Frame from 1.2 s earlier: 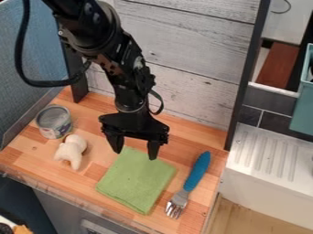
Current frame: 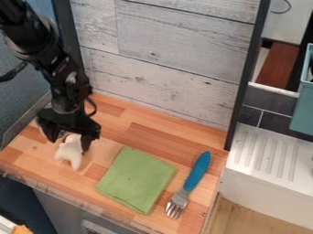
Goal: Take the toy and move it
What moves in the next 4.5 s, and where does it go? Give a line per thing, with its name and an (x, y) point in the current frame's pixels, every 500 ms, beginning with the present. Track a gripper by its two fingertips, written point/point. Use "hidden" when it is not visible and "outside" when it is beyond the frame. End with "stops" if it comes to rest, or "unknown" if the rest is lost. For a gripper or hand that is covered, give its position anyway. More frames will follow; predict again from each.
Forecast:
white plush toy: (71, 150) (69, 149) (68, 148) (67, 151) (88, 143) (114, 130) (152, 133) (183, 137) (187, 139) (184, 140)
black robot gripper: (53, 142)/(85, 150) (54, 143)/(81, 151) (58, 144)/(78, 150) (60, 148)/(73, 152) (81, 139)/(93, 141) (107, 127)/(119, 126) (145, 130)/(156, 128) (176, 134)/(189, 132) (178, 134)/(197, 131) (170, 126)/(201, 122)

